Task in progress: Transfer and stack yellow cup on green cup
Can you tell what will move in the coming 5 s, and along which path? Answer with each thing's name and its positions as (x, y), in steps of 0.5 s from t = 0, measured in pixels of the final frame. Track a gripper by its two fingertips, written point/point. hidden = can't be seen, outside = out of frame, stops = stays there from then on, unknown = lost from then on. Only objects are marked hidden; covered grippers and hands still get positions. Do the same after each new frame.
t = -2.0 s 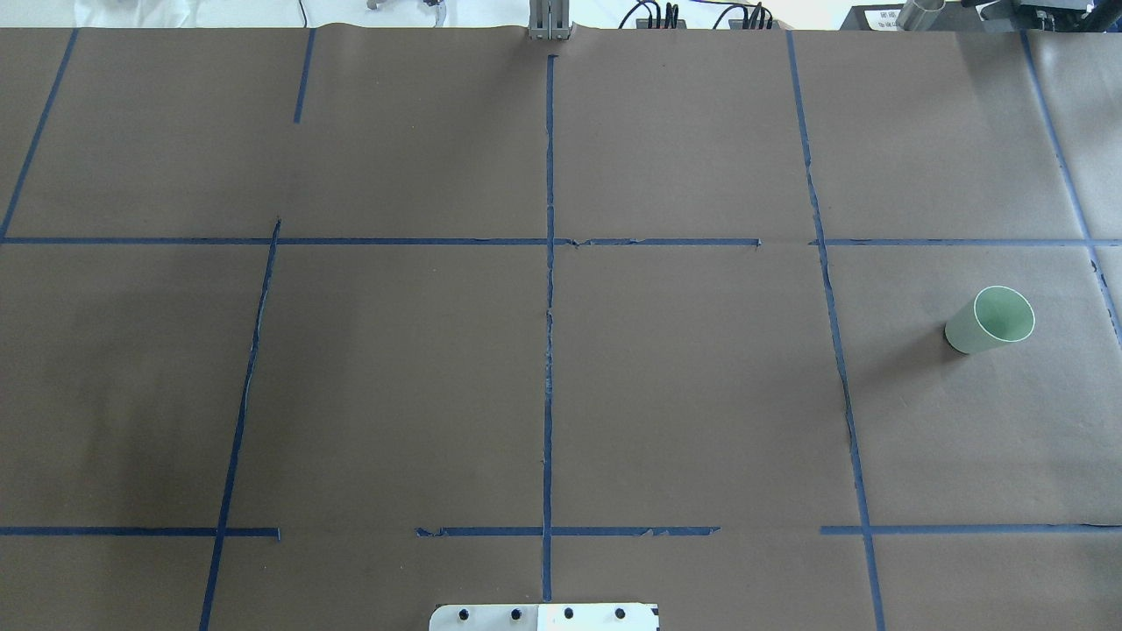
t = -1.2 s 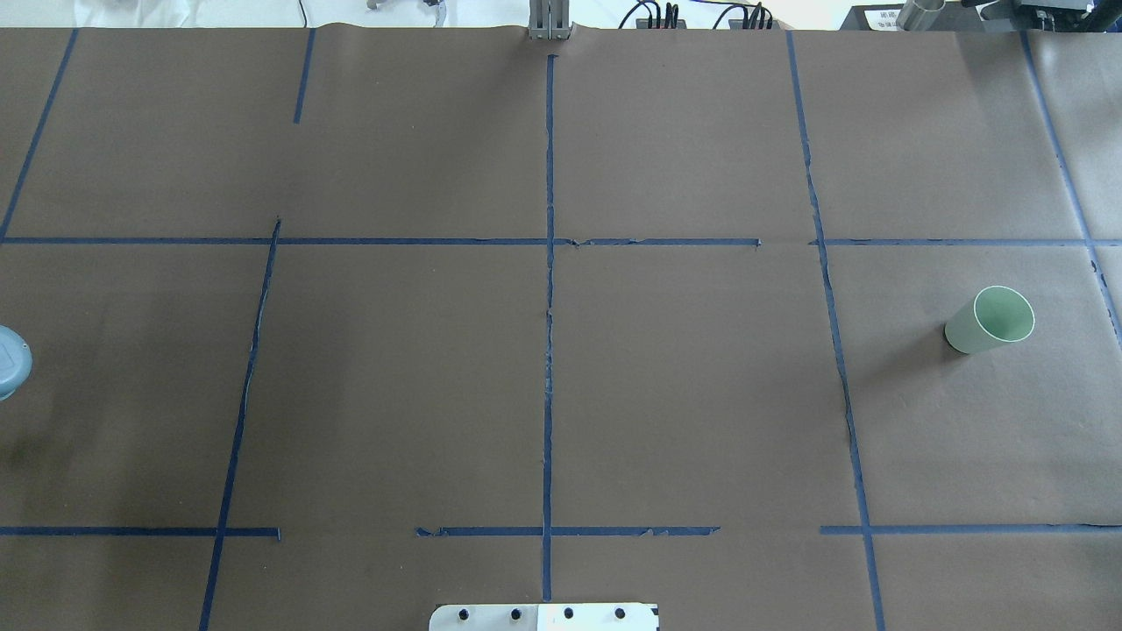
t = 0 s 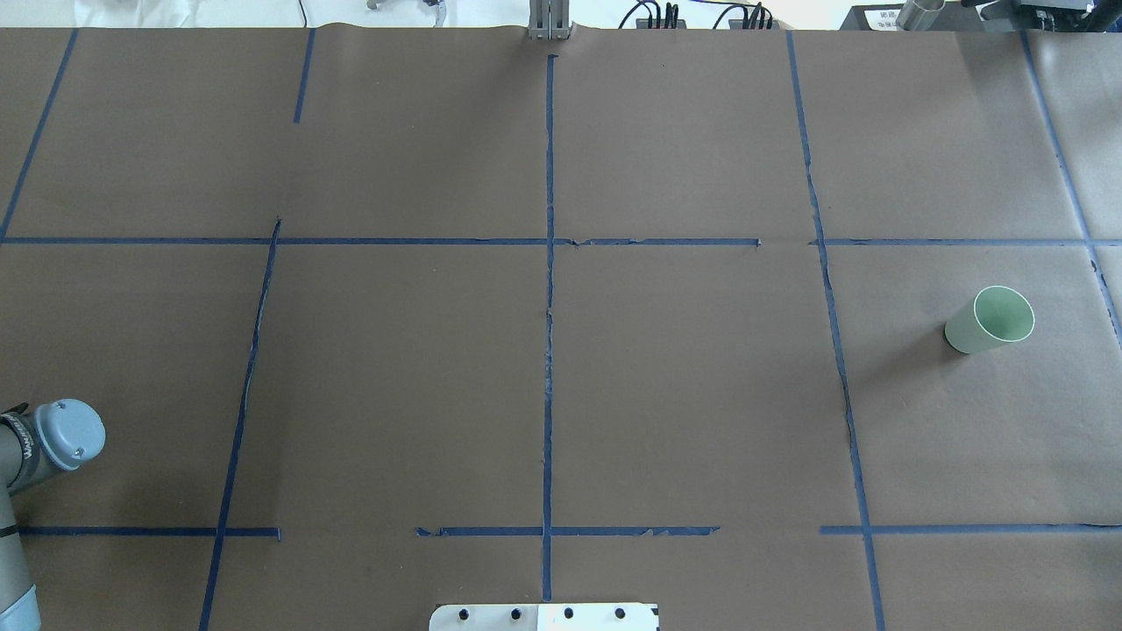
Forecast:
yellow cup: hidden hidden hidden hidden hidden hidden hidden hidden (85, 172) (238, 147) (361, 200)
robot's left gripper: outside outside outside outside outside outside outside outside/(14, 208) (77, 179)/(131, 164) (222, 148)/(276, 151) (362, 189)/(411, 207)
robot's right gripper: outside outside outside outside outside outside outside outside outside (1058, 282)/(1118, 280) (949, 221)/(1013, 228)

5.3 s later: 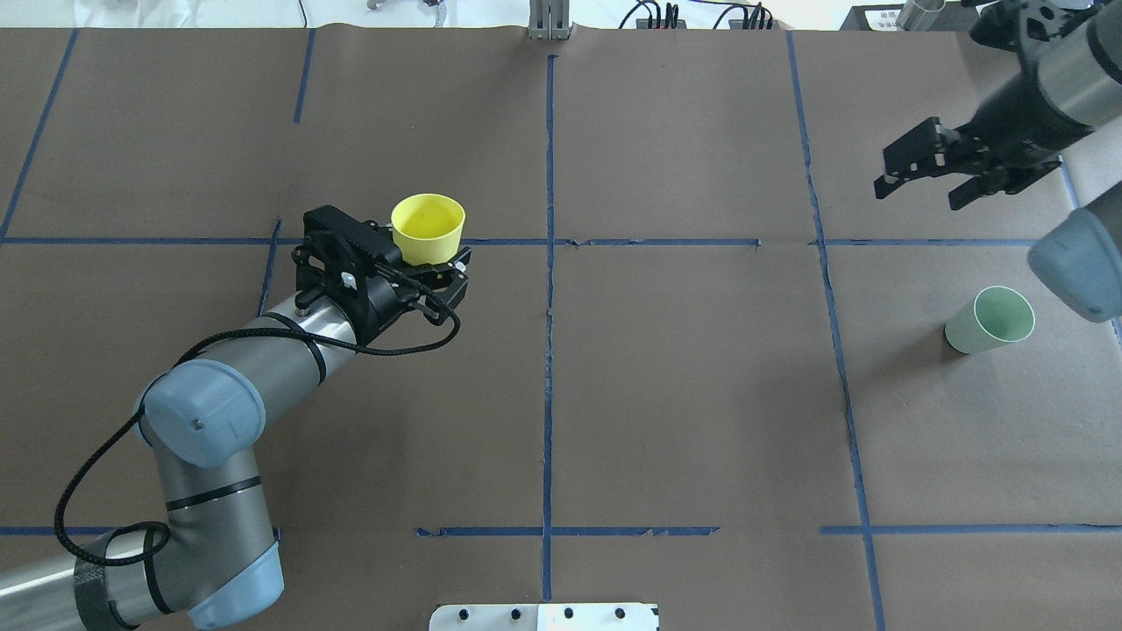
yellow cup: (428, 230) (488, 285) (516, 323) (522, 329) (530, 328) (531, 330) (532, 333) (534, 335) (537, 335) (539, 335) (557, 329)
robot's left gripper: (416, 222)/(461, 248) (484, 277)/(525, 313) (510, 310)/(547, 349) (515, 315)/(552, 354) (524, 313)/(562, 352) (525, 316)/(564, 355) (525, 318)/(565, 357) (527, 320)/(566, 359) (530, 320)/(570, 359) (530, 317)/(574, 360) (525, 313)/(581, 367)
robot's right gripper: (884, 194)/(953, 205) (760, 198)/(832, 216) (644, 240)/(720, 265) (571, 276)/(649, 301) (549, 310)/(628, 331) (543, 318)/(618, 337) (549, 324)/(607, 339) (550, 330)/(600, 342) (550, 335)/(595, 346) (570, 342)/(574, 343) (572, 339)/(576, 340)

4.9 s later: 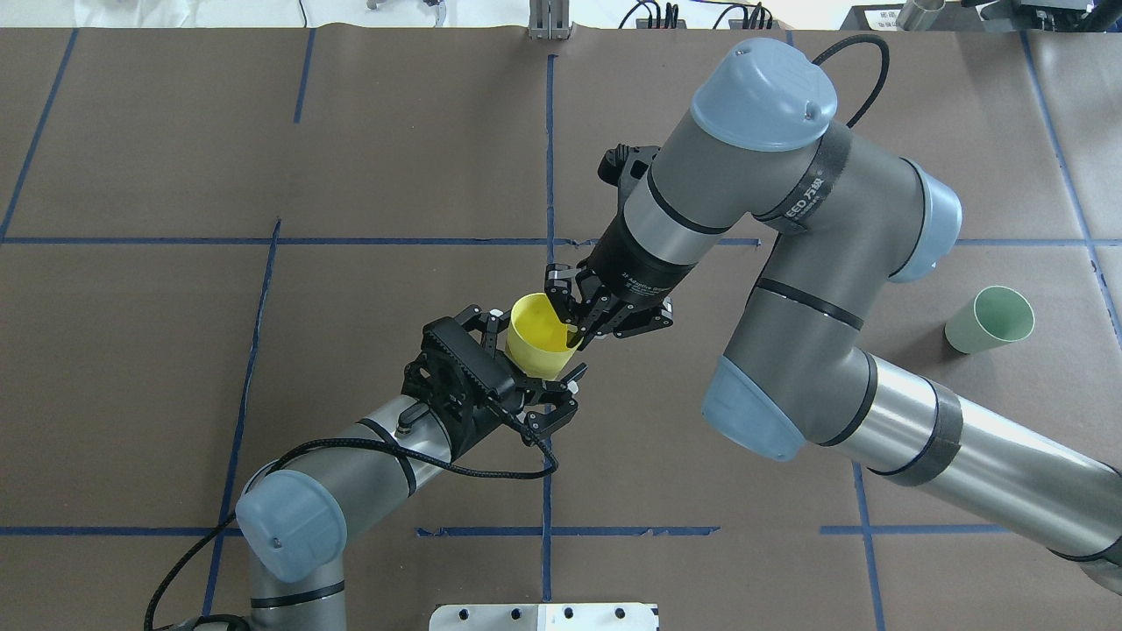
yellow cup: (542, 335) (656, 290) (770, 246) (879, 224) (976, 261) (1021, 283) (1025, 291) (1014, 305) (1003, 313) stops
robot's left gripper: (525, 313)/(581, 367) (526, 313)/(582, 368) (526, 313)/(582, 367) (525, 313)/(581, 367) (519, 310)/(577, 363) (517, 313)/(574, 366) (519, 315)/(576, 368) (518, 314)/(576, 367) (505, 281)/(566, 331) (465, 241)/(529, 281) (381, 202)/(443, 239)
robot's right gripper: (572, 340)/(575, 341) (612, 309)/(615, 310) (746, 225)/(748, 227) (936, 235)/(938, 236) (1046, 277)/(1049, 278) (1064, 296)/(1066, 298) (1064, 300)/(1068, 303) (1041, 291)/(1081, 309) (1032, 263)/(1104, 299) (1106, 241)/outside outside

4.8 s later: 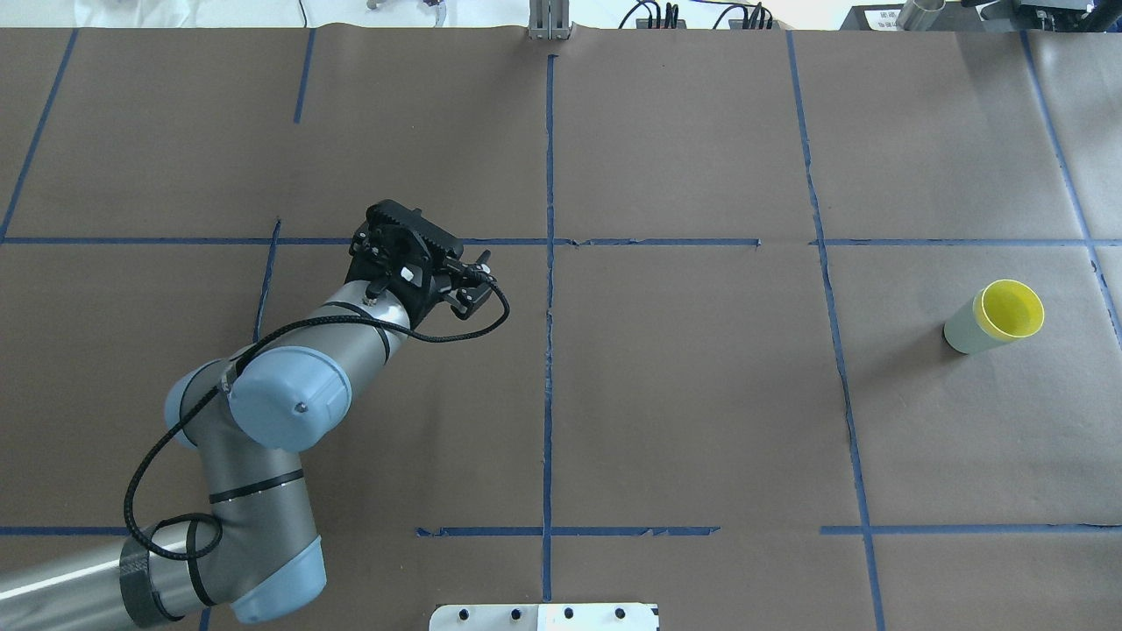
robot's left gripper: (425, 219)/(488, 257) (324, 177)/(386, 213) (175, 139)/(245, 165) (17, 119)/(90, 148) outside outside outside outside outside outside outside

